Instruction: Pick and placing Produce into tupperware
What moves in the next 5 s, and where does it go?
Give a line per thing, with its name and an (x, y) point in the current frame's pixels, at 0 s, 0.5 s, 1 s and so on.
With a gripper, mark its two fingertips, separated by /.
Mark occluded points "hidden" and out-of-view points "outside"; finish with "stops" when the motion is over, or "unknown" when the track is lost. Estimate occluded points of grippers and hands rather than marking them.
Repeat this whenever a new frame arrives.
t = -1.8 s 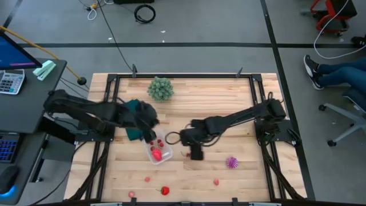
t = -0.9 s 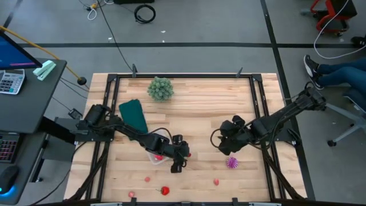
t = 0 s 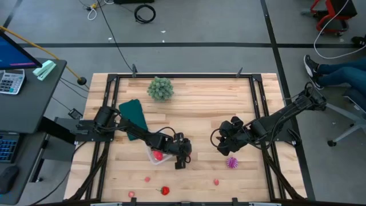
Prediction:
robot's left gripper: (188, 150)/(189, 156) (189, 151)/(189, 154) (173, 142)/(174, 145) (160, 141)/(161, 145) (160, 142)/(161, 147) (161, 141)/(162, 146) (162, 141)/(163, 146) (167, 142)/(168, 147) (169, 143)/(170, 147) (170, 136)/(170, 139) (172, 102)/(173, 105)
robot's right gripper: (216, 138)/(219, 132) (216, 137)/(219, 132) (216, 137)/(219, 131) (215, 136)/(218, 130) (220, 149)/(222, 144) (225, 161)/(225, 152) (226, 168)/(226, 158) (230, 169)/(232, 156) (231, 168)/(233, 157) (227, 169)/(229, 159) (187, 157)/(188, 146)

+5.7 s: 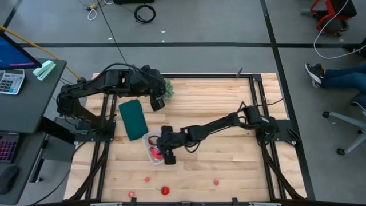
robot's left gripper: (164, 86)/(166, 89) (163, 87)/(164, 90) (156, 108)/(157, 110) (140, 159)/(142, 161) (124, 184)/(130, 189) (123, 191)/(133, 197) (123, 195)/(134, 200) (126, 193)/(136, 197) (131, 195)/(136, 197) (139, 177)/(142, 179) (160, 149)/(163, 153)
robot's right gripper: (158, 154)/(158, 143) (159, 156)/(157, 144) (177, 152)/(175, 140) (205, 156)/(204, 144) (219, 153)/(221, 143) (218, 150)/(220, 139) stops

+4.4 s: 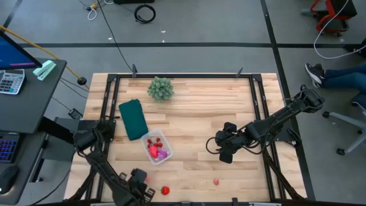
robot's left gripper: (138, 183)/(141, 185) (152, 151)/(155, 154) (157, 144)/(159, 147) (157, 142)/(160, 147) (153, 150)/(158, 158) (143, 171)/(150, 177) (141, 177)/(147, 182) (144, 177)/(151, 182) (146, 178)/(150, 181) (149, 175)/(151, 177) (148, 152)/(151, 155)
robot's right gripper: (216, 150)/(218, 139) (216, 150)/(217, 139) (217, 154)/(219, 143) (219, 158)/(220, 146) (219, 158)/(220, 146) (218, 156)/(220, 145) stops

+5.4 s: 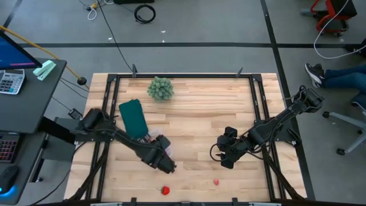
small pink berry: (216, 182) (216, 182) (216, 182) (216, 182) (216, 182) (216, 181) (215, 178) (195, 163) (176, 148) (166, 141) (163, 140)
robot's left gripper: (157, 146)/(160, 149) (161, 141)/(163, 143) (160, 139)/(164, 145) (161, 138)/(165, 144) (161, 138)/(165, 144) (161, 138)/(165, 144) (161, 135)/(164, 140) (166, 111)/(170, 117) (156, 93)/(160, 99) stops
robot's right gripper: (216, 155)/(218, 144) (216, 155)/(218, 144) (217, 158)/(219, 147) (219, 179)/(219, 167) (214, 187)/(214, 175) (216, 187)/(216, 176) (214, 181)/(214, 177) (189, 159)/(190, 154) (169, 143)/(170, 138) (160, 148)/(161, 144) (159, 147)/(160, 141)

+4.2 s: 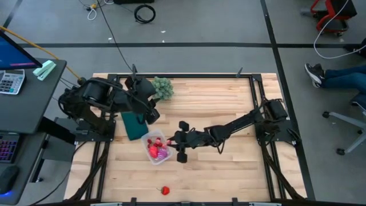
robot's right gripper: (167, 145)/(167, 140) (158, 147)/(159, 142) (159, 146)/(160, 139) (161, 159)/(160, 150) (168, 189)/(165, 180) (166, 193)/(162, 182) (163, 190)/(160, 178) (158, 189)/(155, 177) (157, 189)/(154, 177) (159, 189)/(156, 179) (164, 199)/(161, 188)

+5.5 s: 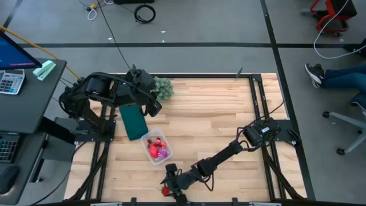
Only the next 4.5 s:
red pepper with stem: (165, 191) (165, 191) (165, 190) (161, 181) (158, 152) (157, 142) (155, 140) stops
robot's left gripper: (156, 86)/(160, 91) (156, 86)/(160, 91) (156, 86)/(160, 91) (156, 86)/(160, 92) (156, 86)/(160, 92) (156, 86)/(160, 92) (155, 87)/(159, 92) (155, 88)/(158, 94) (131, 92)/(133, 98) (132, 108)/(134, 114)
robot's right gripper: (164, 197)/(161, 185) (165, 198)/(162, 186) (166, 195)/(164, 186) (161, 188)/(159, 180) (157, 157)/(157, 148) (157, 147)/(157, 139) (158, 145)/(159, 134) (190, 130)/(191, 118) (224, 141)/(225, 130) (232, 143)/(232, 133)

